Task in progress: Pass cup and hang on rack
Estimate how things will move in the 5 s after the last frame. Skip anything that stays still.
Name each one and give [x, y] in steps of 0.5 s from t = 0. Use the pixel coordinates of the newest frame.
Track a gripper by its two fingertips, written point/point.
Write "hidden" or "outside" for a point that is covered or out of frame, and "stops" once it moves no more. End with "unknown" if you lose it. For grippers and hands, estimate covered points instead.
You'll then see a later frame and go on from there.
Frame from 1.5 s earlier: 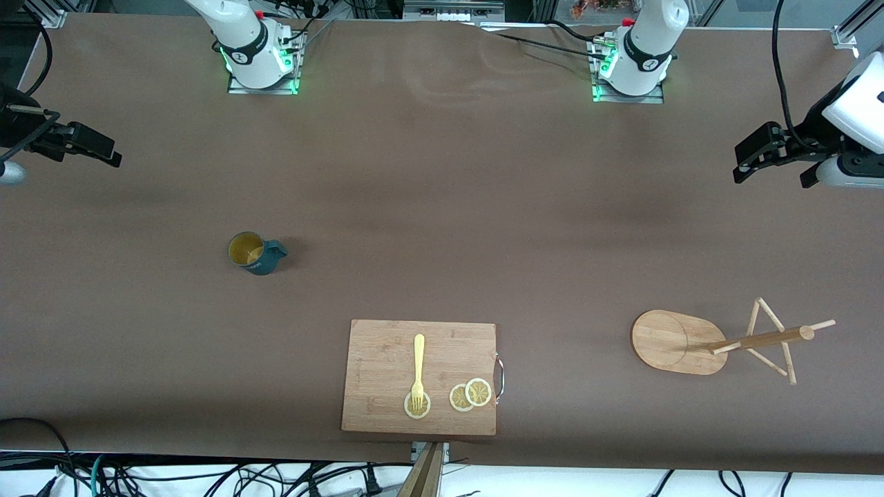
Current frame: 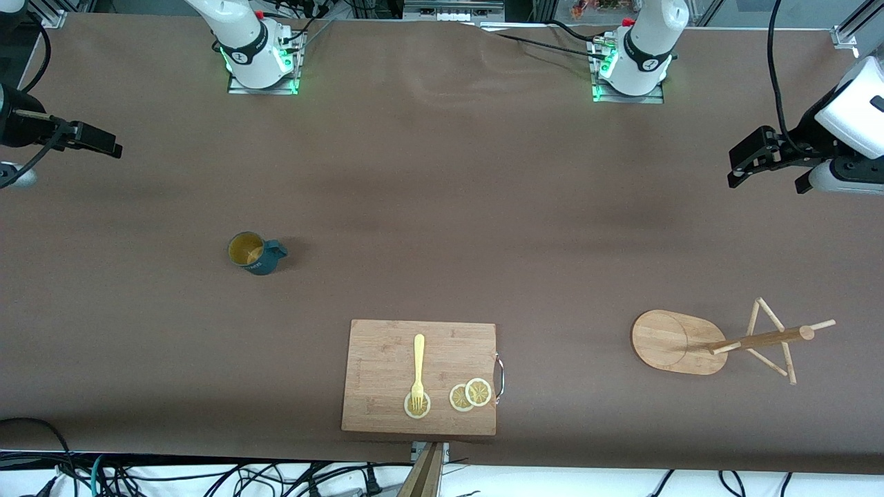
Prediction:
teal cup with yellow interior: [256, 254] [256, 254] [256, 254] [256, 254] [257, 254] [259, 254] [262, 254] [313, 240] [420, 220] [482, 219] [481, 230]
robot's left gripper: [732, 181]/[794, 186] [735, 182]/[797, 186] [731, 181]/[793, 186] [736, 182]/[798, 186] [736, 182]/[798, 186] [736, 182]/[798, 186] [735, 182]/[797, 186] [735, 182]/[797, 186] [735, 185]/[796, 189] [731, 186]/[792, 191] [717, 195]/[775, 199]
robot's right gripper: [66, 144]/[118, 151] [73, 159]/[125, 165] [103, 186]/[152, 190] [166, 236]/[208, 237] [194, 250]/[232, 251] [217, 250]/[244, 250] [237, 253]/[238, 252] [284, 241]/[285, 241] [399, 217]/[401, 217] [464, 214]/[466, 214] [462, 227]/[463, 228]

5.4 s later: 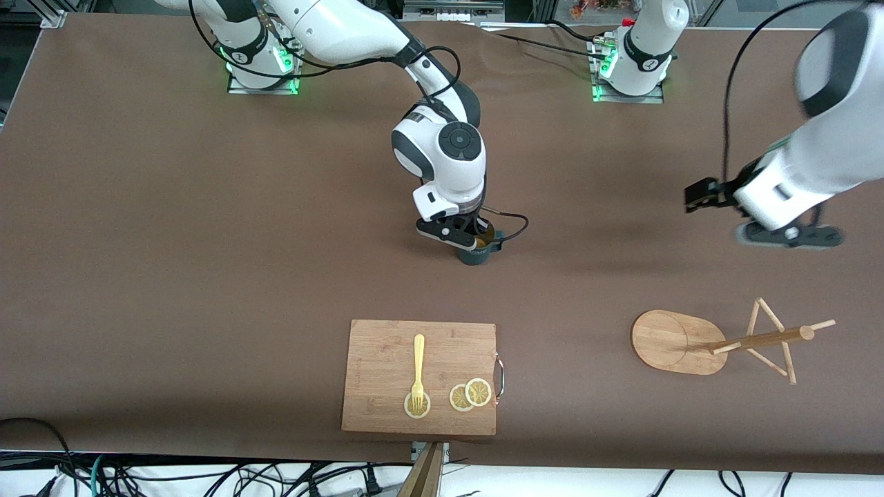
teal cup with yellow interior: [477, 243] [477, 244] [477, 244] [477, 244] [477, 244] [477, 244] [477, 244] [477, 244] [477, 244] [478, 248] [494, 259]
robot's left gripper: [687, 207]/[738, 211] [669, 219]/[715, 225] [661, 231]/[697, 246] [632, 231]/[656, 256] [603, 226]/[617, 257] [571, 219]/[575, 255] [517, 220]/[519, 255] [504, 226]/[503, 262] [489, 228]/[486, 264] [490, 245]/[489, 259] [499, 255]/[499, 264]
robot's right gripper: [457, 236]/[460, 236] [442, 230]/[469, 239] [360, 236]/[404, 245] [205, 214]/[260, 220] [131, 198]/[186, 195] [115, 183]/[166, 179] [49, 162]/[105, 163] [47, 152]/[104, 152] stops

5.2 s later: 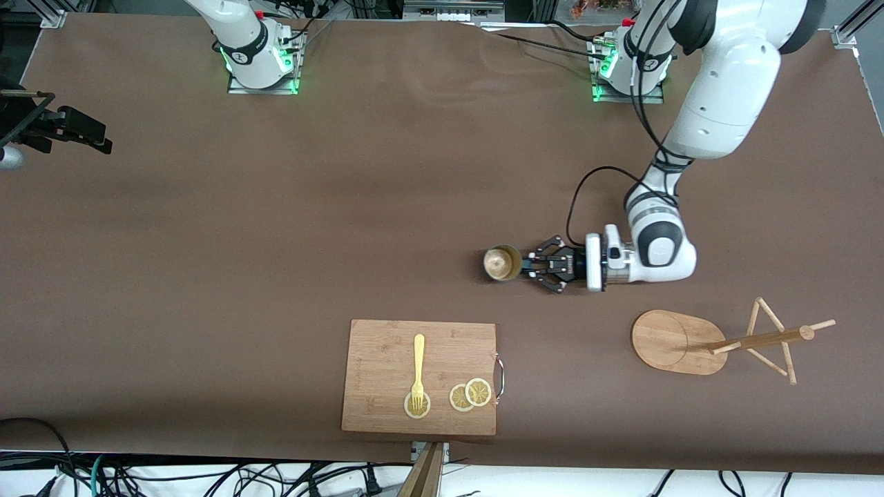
teal cup with yellow interior: [504, 264] [579, 255] [654, 246] [690, 227] [708, 226] [740, 247] [745, 261] [760, 283] [758, 298] [762, 305] [756, 306]
robot's left gripper: [517, 262]/[518, 270] [599, 262]/[599, 271] [669, 240]/[667, 248] [708, 216]/[703, 223] [719, 215]/[712, 219] [760, 232]/[752, 234] [762, 245]/[753, 246] [776, 264]/[767, 265] [774, 279]/[766, 280] [778, 286]/[769, 286] [774, 287]/[764, 287]

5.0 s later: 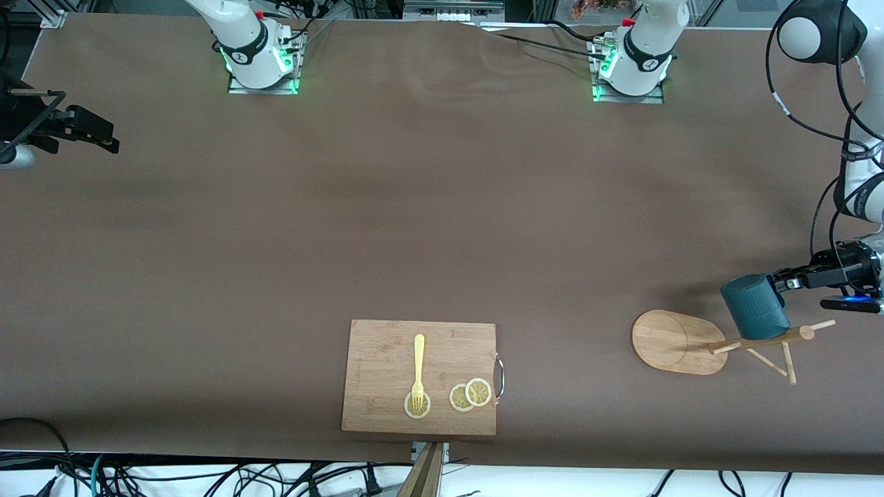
robot's left gripper: [774, 287]/[764, 287] [793, 286]/[761, 285] [817, 269]/[787, 272] [834, 247]/[811, 254] [870, 206]/[859, 218] outside [872, 91]/outside [782, 83]/[832, 84] [719, 137]/[769, 131] [741, 177]/[791, 169] [737, 176]/[789, 168]

